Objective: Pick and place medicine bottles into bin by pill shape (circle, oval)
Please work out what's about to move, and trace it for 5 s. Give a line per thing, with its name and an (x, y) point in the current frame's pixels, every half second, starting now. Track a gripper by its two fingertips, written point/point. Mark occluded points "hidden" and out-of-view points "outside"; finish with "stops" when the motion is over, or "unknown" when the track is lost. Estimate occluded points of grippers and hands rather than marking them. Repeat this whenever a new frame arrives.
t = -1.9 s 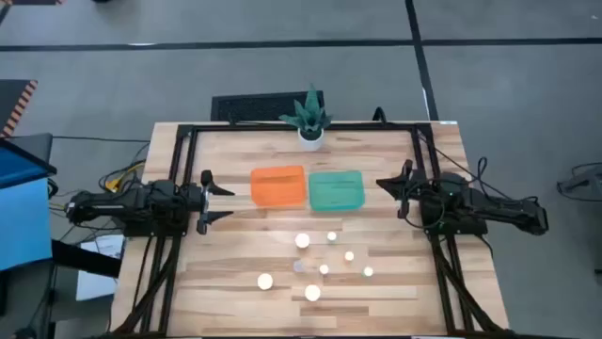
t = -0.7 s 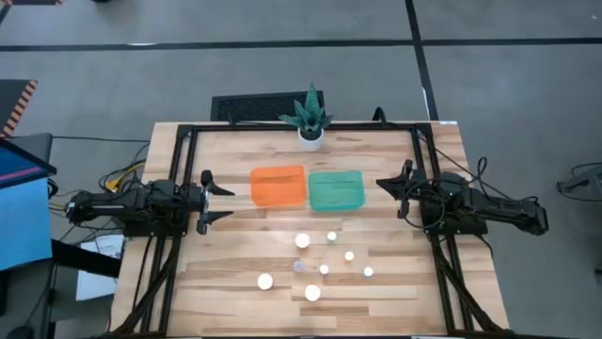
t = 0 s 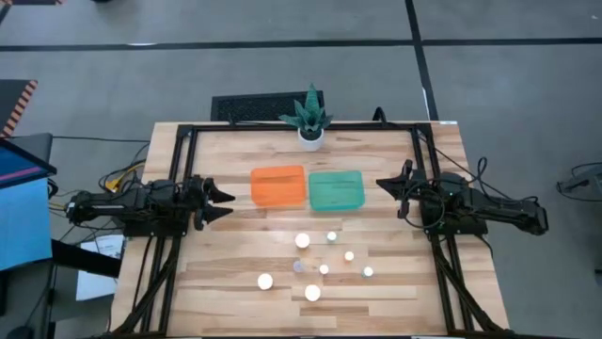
robot's left gripper: (236, 199)/(234, 210) (233, 184)/(235, 192) (227, 170)/(222, 172) (250, 184)/(246, 193) (260, 254)/(257, 270) (265, 271)/(261, 294) (270, 268)/(266, 294) (269, 267)/(264, 293) (270, 268)/(264, 293) (269, 270)/(263, 293) (268, 276)/(264, 290)

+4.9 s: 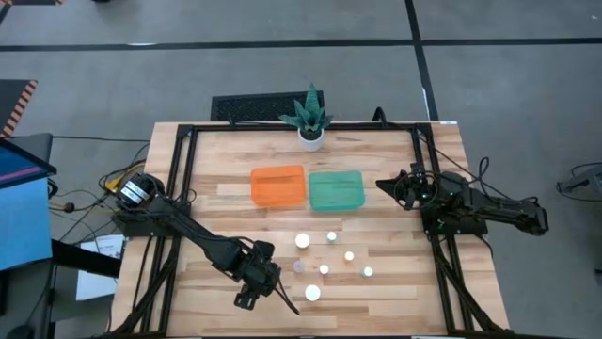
amber pill bottle with white cap: hidden hidden hidden (294, 219) (294, 225) (293, 233) (293, 233) (293, 231) (295, 230) (293, 233) hidden
robot's left gripper: (267, 274)/(262, 289) (269, 274)/(265, 288) (275, 245)/(275, 259) (283, 173)/(288, 185) (274, 195)/(275, 209) (285, 217)/(286, 239) (287, 223)/(288, 245) (286, 225)/(287, 246) (287, 228)/(288, 240) stops

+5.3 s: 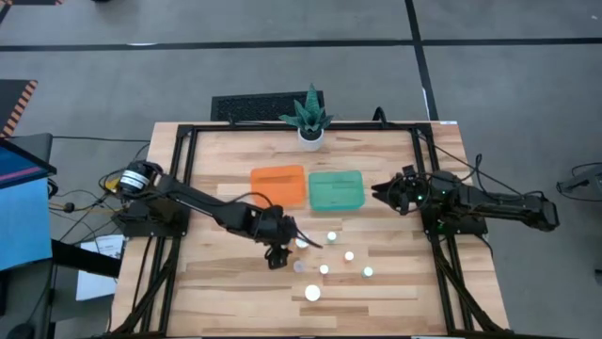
amber pill bottle with white cap: hidden (290, 235) (290, 236) (289, 236) (289, 236) (289, 236) (289, 237) (291, 236) (300, 226) (313, 243) (313, 243)
large white-capped pill bottle: (302, 241) (302, 241) (302, 241) (302, 241) (302, 241) (302, 241) (302, 242) (304, 245) (309, 257) (309, 263) (309, 263)
robot's left gripper: (289, 234)/(291, 252) (283, 229)/(288, 252) (277, 233)/(284, 252) (281, 235)/(289, 253) (276, 231)/(288, 248) (277, 233)/(289, 249) (279, 235)/(287, 246) (281, 242)/(287, 252) (265, 237)/(270, 246) (263, 224)/(269, 234) (260, 211)/(272, 228)
robot's right gripper: (371, 194)/(371, 187) (372, 194)/(371, 188) (372, 194)/(371, 188) (372, 194)/(371, 188) (372, 193)/(371, 188) (372, 193)/(371, 189) (372, 193)/(371, 189) (372, 193)/(371, 189) (372, 193)/(371, 189) (370, 196)/(369, 190) (351, 210)/(348, 193)

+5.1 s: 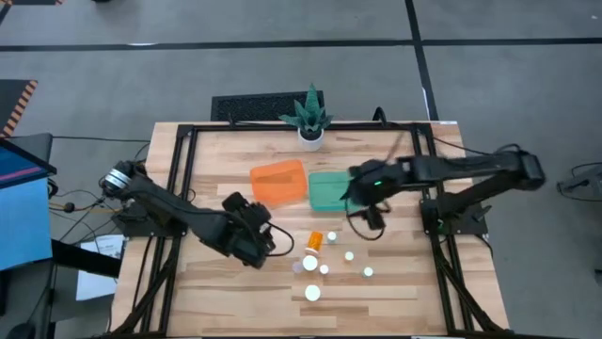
amber pill bottle with white cap: (313, 243) (313, 243) hidden hidden hidden (298, 196) (303, 160) (299, 149) (294, 151) (291, 154) (291, 155)
robot's left gripper: (258, 206)/(271, 223) (251, 196)/(265, 213) (249, 195)/(262, 212) (249, 195)/(262, 212) (249, 195)/(262, 212) (247, 191)/(262, 208) (256, 162)/(271, 178) (273, 140)/(285, 162) (281, 141)/(288, 165) (284, 142)/(288, 165) (287, 144)/(290, 167)
robot's right gripper: (344, 219)/(338, 202) (321, 244)/(309, 231) (321, 247)/(308, 237) (316, 247)/(305, 239) (315, 243)/(307, 238) (302, 212)/(297, 203) (305, 165)/(302, 153) (300, 162)/(297, 150) (291, 162)/(290, 150) stops

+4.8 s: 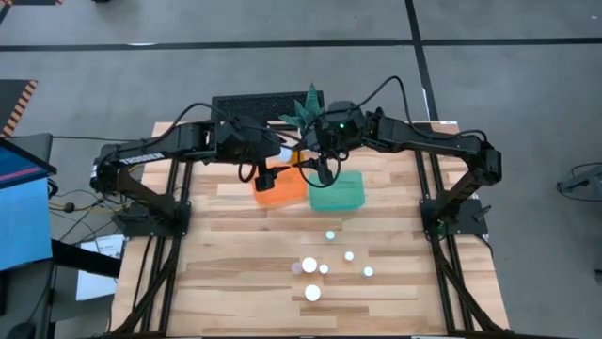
amber pill bottle with white cap: (291, 155) (291, 155) (291, 156) (286, 156) (273, 154) (261, 153) (258, 172) (260, 176) (263, 178) stops
robot's left gripper: (286, 142)/(289, 166) (288, 147)/(289, 166) (288, 150)/(289, 165) (287, 148)/(288, 164) (270, 135)/(273, 150) (257, 149)/(261, 160) (256, 167)/(259, 177) (257, 168)/(260, 179) stops
robot's right gripper: (291, 166)/(289, 152) (291, 166)/(289, 152) (291, 166)/(289, 153) (293, 167)/(290, 149) (328, 142)/(328, 123) (365, 131)/(367, 112) stops

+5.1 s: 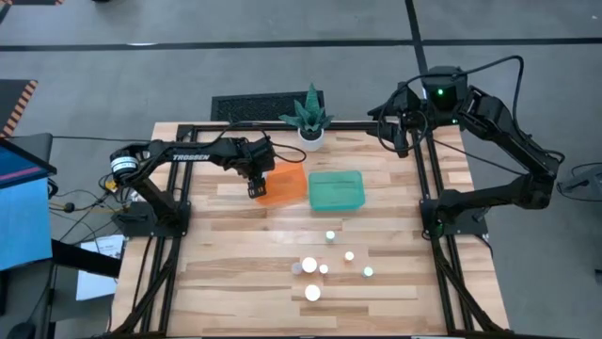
robot's left gripper: (260, 171)/(262, 183) (261, 173)/(264, 187) (268, 158)/(273, 178) (281, 161)/(283, 182) (286, 209)/(284, 235) (311, 229)/(311, 255) (316, 251)/(313, 275) (312, 248)/(308, 273) (313, 252)/(313, 277) stops
robot's right gripper: (365, 132)/(368, 114) (365, 132)/(368, 114) (366, 135)/(369, 117) (367, 138)/(369, 121) (367, 149)/(366, 131) (368, 160)/(367, 141) stops

